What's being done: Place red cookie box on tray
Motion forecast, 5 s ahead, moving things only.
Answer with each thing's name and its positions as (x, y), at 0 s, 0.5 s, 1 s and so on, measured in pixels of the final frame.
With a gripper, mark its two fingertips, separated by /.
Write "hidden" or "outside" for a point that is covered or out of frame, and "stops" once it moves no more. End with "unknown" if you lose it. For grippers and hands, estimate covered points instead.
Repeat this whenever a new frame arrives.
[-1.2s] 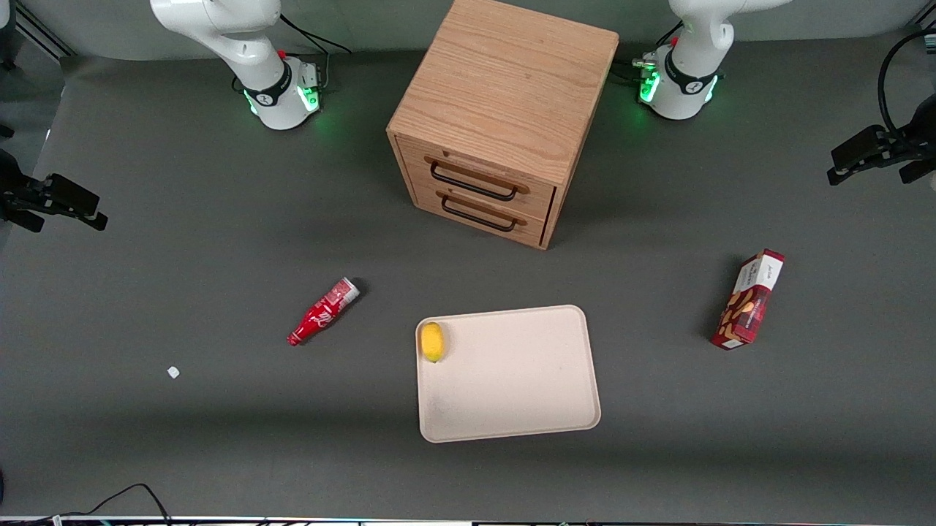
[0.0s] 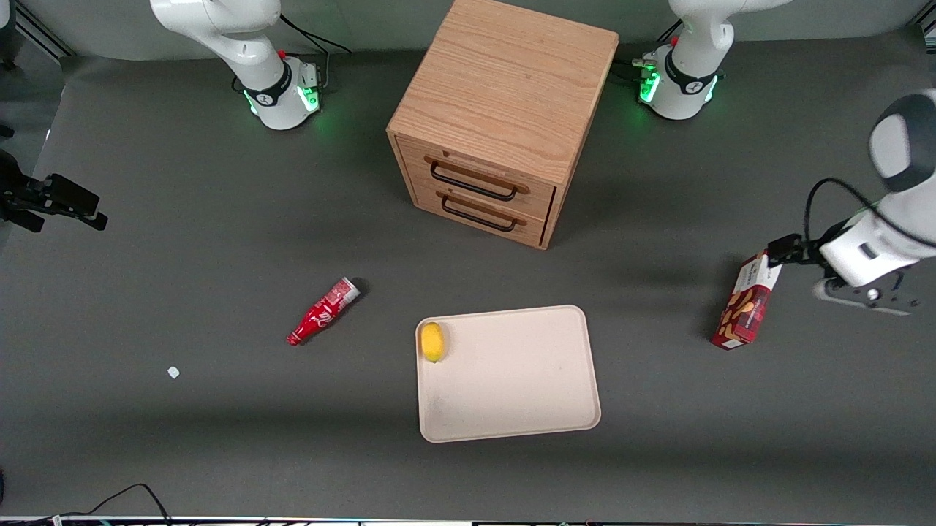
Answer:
red cookie box: (747, 300) (747, 300) (747, 300) (747, 300) (749, 301) (769, 305) (740, 315) (676, 329) (612, 342) (585, 350) (584, 356)
gripper: (772, 261)/(825, 270) (737, 286)/(781, 301) (725, 291)/(767, 307) (727, 296)/(764, 310) (738, 303)/(748, 306) (758, 309)/(766, 312) (768, 313)/(778, 316) (674, 321)/(684, 322) (586, 348)/(596, 348) (577, 359)/(585, 359) (578, 361)/(587, 361)

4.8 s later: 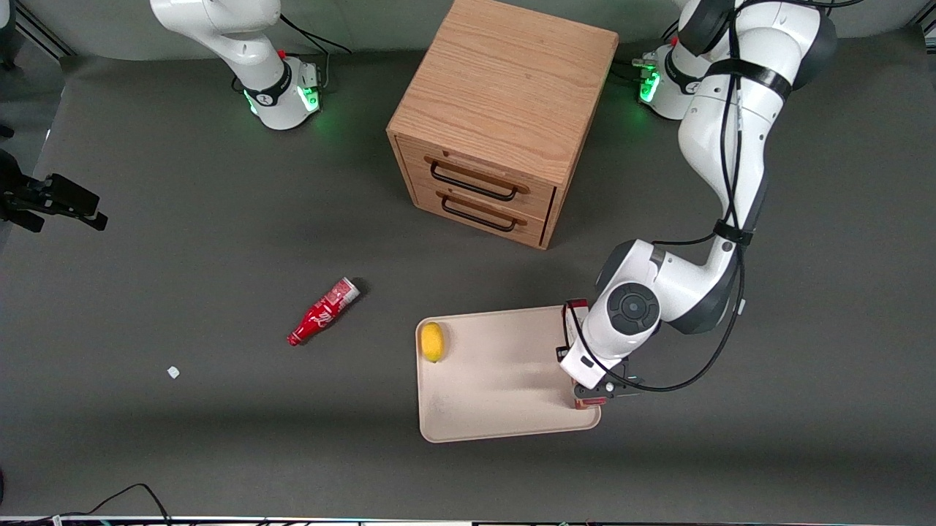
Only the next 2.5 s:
gripper: (578, 361)/(587, 360) (573, 368)/(591, 366) (560, 377)/(602, 373) (609, 379)/(655, 369) (760, 271)/(817, 266) (818, 201)/(881, 198)

